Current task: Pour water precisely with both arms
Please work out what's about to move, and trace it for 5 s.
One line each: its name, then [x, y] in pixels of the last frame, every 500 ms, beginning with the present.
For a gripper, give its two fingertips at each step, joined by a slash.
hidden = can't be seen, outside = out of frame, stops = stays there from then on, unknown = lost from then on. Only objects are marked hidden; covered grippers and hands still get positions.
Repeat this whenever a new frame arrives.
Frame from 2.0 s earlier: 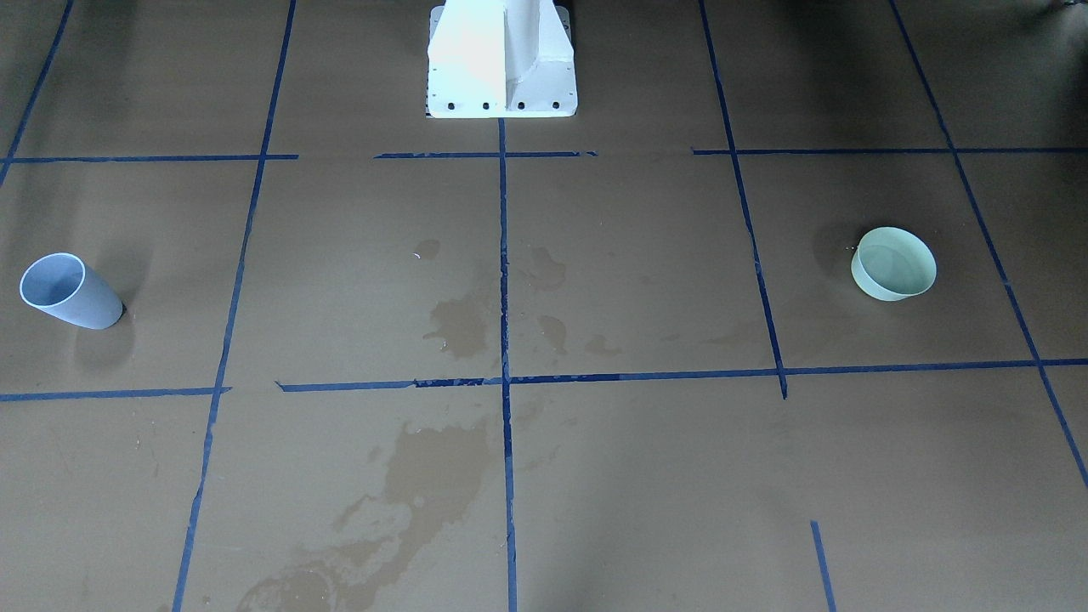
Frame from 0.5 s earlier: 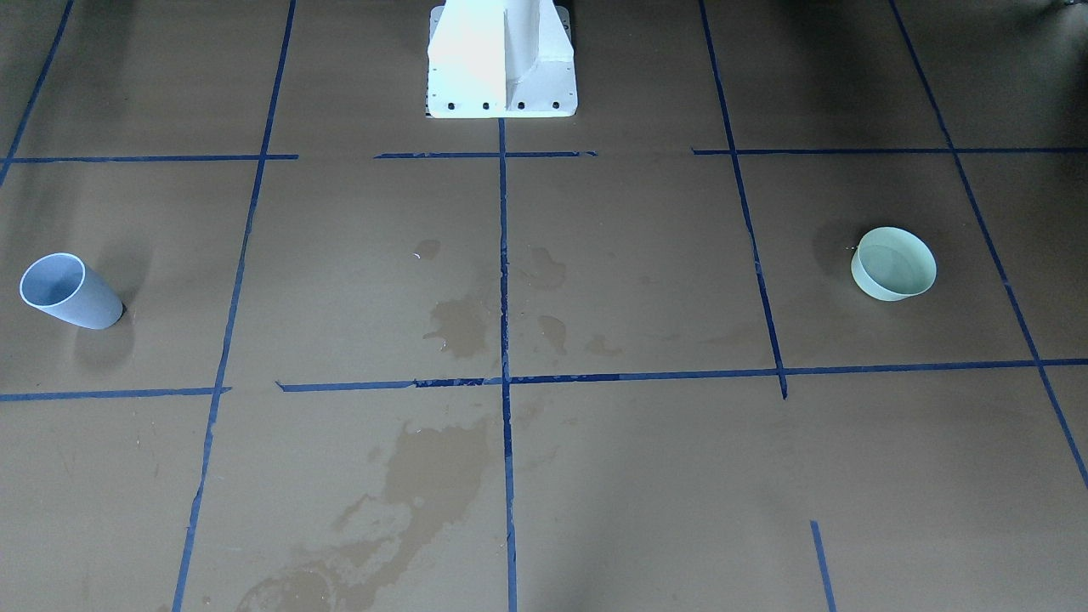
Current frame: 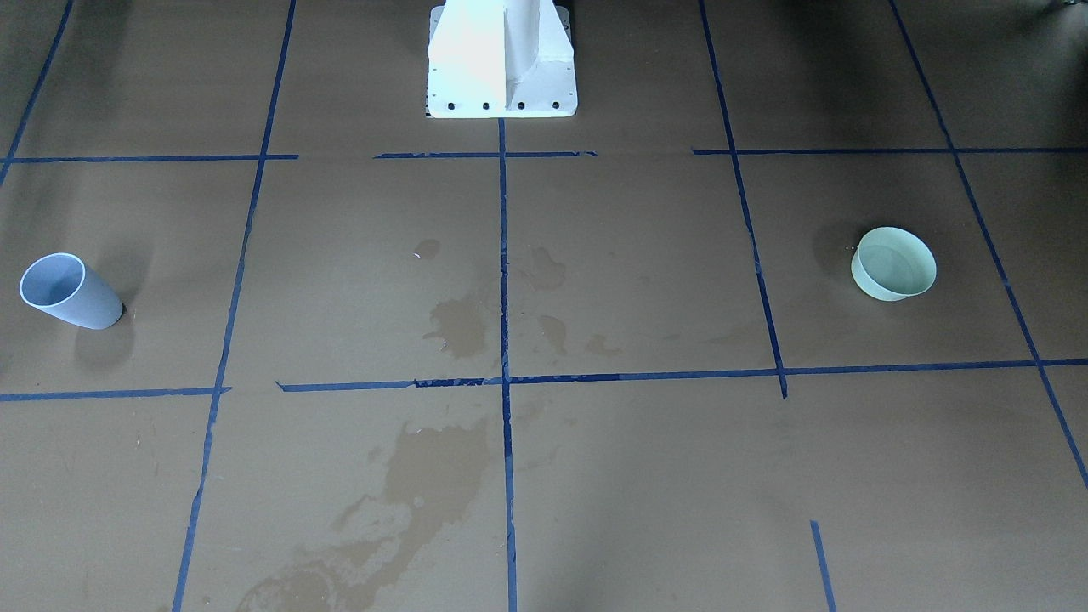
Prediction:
pale green bowl: [892, 264] [892, 264] [892, 264] [892, 264] [892, 264] [847, 287] [717, 295] [599, 298] [511, 302] [503, 309] [501, 309]
robot's left gripper: outside [1077, 216]/[1017, 202] [1002, 243]/[948, 238] [965, 263]/[915, 259] [937, 271]/[911, 268] [879, 297]/[877, 296] [712, 297]/[711, 297] [586, 295]/[584, 295] [547, 306]/[545, 306] [539, 310]/[533, 309] [561, 316]/[510, 308]

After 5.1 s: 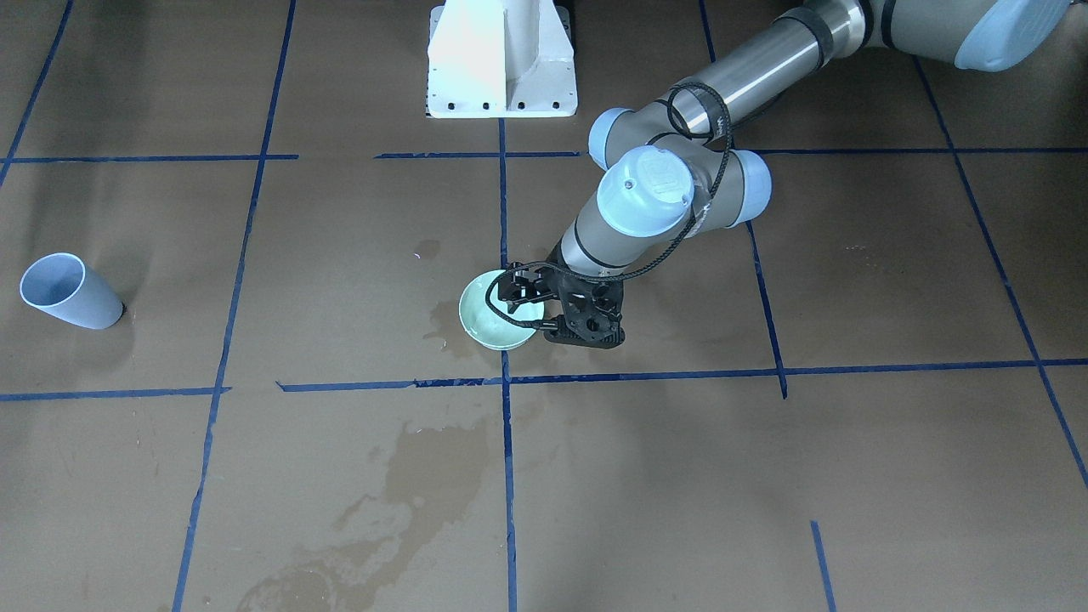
robot's left gripper: [564, 317]/[510, 309] [583, 326]/[525, 319] [595, 329]/[535, 322] [608, 321]/[548, 315] [611, 316]/[552, 310] [612, 314]/[553, 308] stops
robot's right gripper: outside [53, 246]/outside [60, 244]/outside [64, 240]/outside [86, 248]/[18, 256] [88, 249]/[19, 251] [102, 267]/[35, 267] [122, 277]/[58, 279] [122, 284]/[58, 286] [101, 293]/[36, 292] [99, 306]/[33, 305]

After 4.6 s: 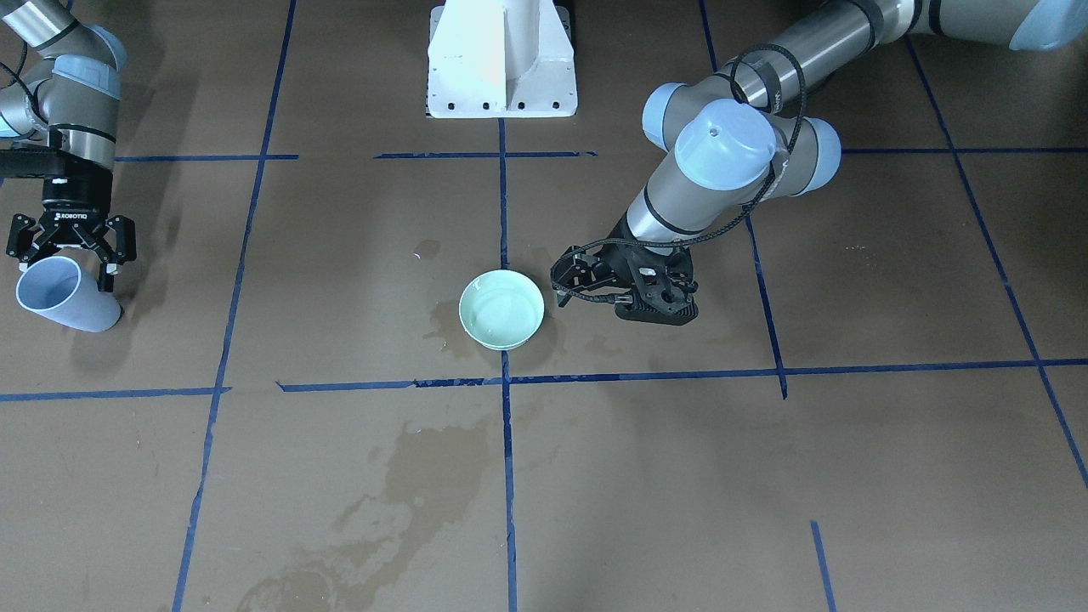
light blue cup: [68, 296] [67, 299] [66, 302] [82, 309] [140, 325] [212, 336] [275, 327] [336, 316] [398, 306] [412, 302] [420, 299]
robot's left gripper: [620, 312]/[560, 304] [621, 312]/[561, 305] [625, 311]/[565, 304] [625, 310]/[565, 303] [626, 309]/[566, 302] [639, 309]/[579, 302] [652, 314]/[592, 308] stops
robot's right gripper: [99, 294]/[33, 293] [102, 308]/[35, 307] [96, 316]/[30, 314] [93, 324]/[32, 323] [165, 339]/[97, 344] [301, 345]/[232, 353] [402, 317]/[341, 327] [417, 314]/[364, 320] [435, 313]/[391, 318] [448, 312]/[416, 314] [453, 308]/[432, 308]

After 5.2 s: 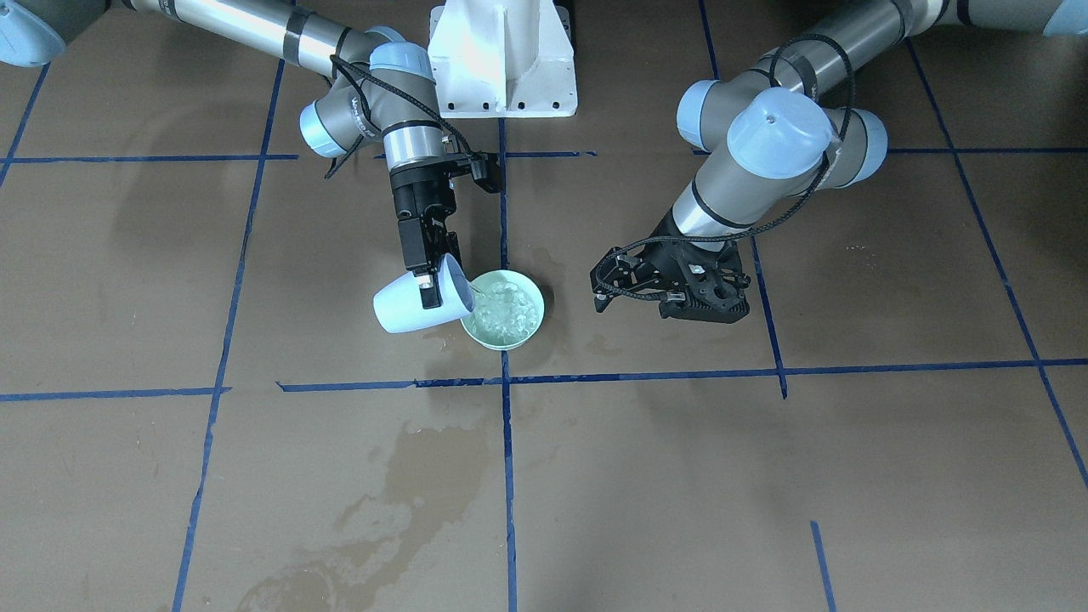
light blue cup: [423, 297] [428, 289] [427, 281] [422, 274] [325, 274] [225, 275] [124, 275] [51, 285] [43, 305] [41, 323] [35, 325]
robot's right gripper: [451, 307]/[432, 306] [455, 301]/[436, 298] [465, 292]/[428, 293] [457, 284]/[404, 290] [374, 270]/[309, 279] [274, 279]/[205, 287] [163, 287]/[92, 296] [79, 297]/[10, 307] [89, 328]/[23, 337] [70, 338]/[6, 345] [60, 340]/outside

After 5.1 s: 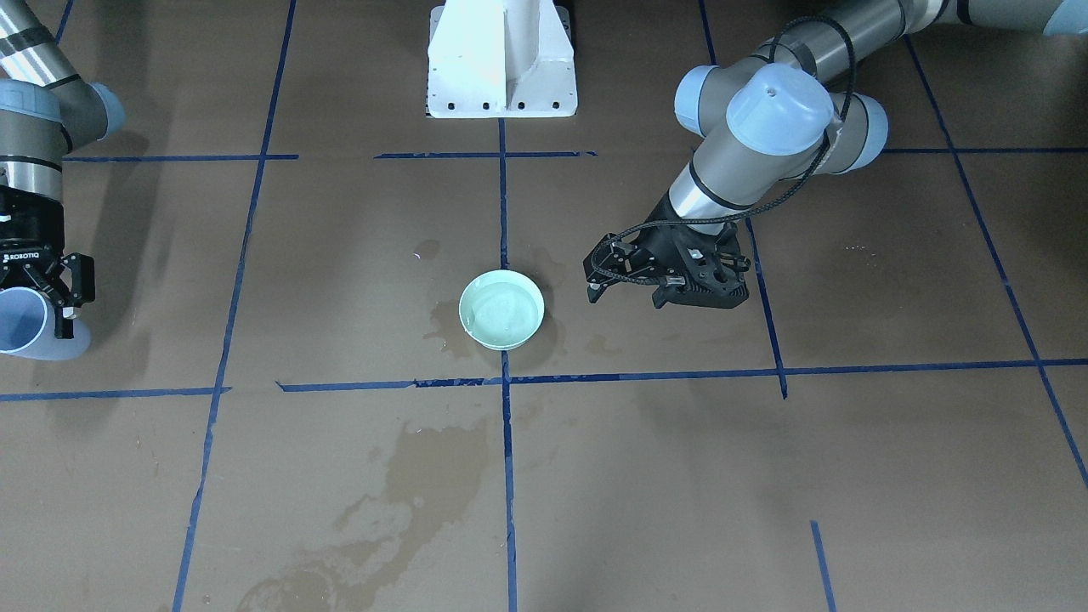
robot's left gripper: [651, 306]/[591, 300] [654, 305]/[594, 299] [655, 302]/[596, 296] [659, 302]/[599, 296] [660, 301]/[600, 296] [659, 300]/[600, 294] [657, 299]/[597, 293] [631, 302]/[572, 300] [585, 294]/[526, 296] [563, 291]/[514, 296] [546, 304]/[518, 308]
robot's right gripper: [58, 340]/outside [51, 339]/outside [56, 335]/outside [60, 326]/outside [50, 303]/outside [43, 274]/outside [40, 271]/outside [3, 283]/outside outside outside outside

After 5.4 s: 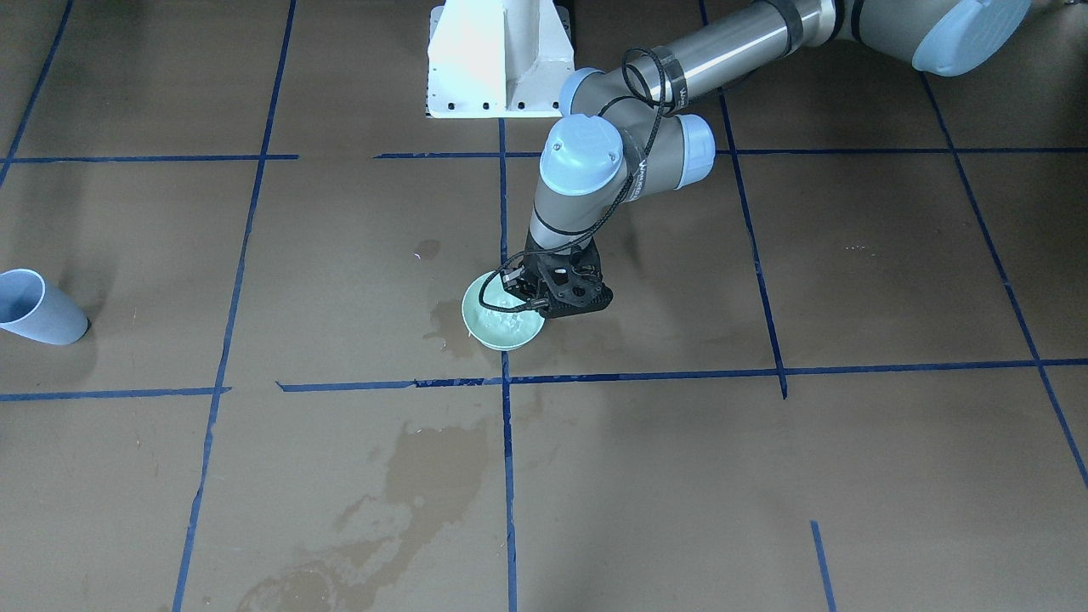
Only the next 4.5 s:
pale green bowl: [503, 309] [553, 314] [615, 314] [704, 303] [792, 292] [861, 280] [878, 267] stops
robot's left gripper: [537, 309]/[536, 309] [563, 315]/[562, 315] [643, 320]/[642, 320] [745, 321]/[744, 321] [854, 307]/[853, 307] [904, 279]/[903, 279] [915, 271]/[913, 271] [943, 273]/[919, 270] [1032, 274]/[981, 268] outside/[1077, 259]

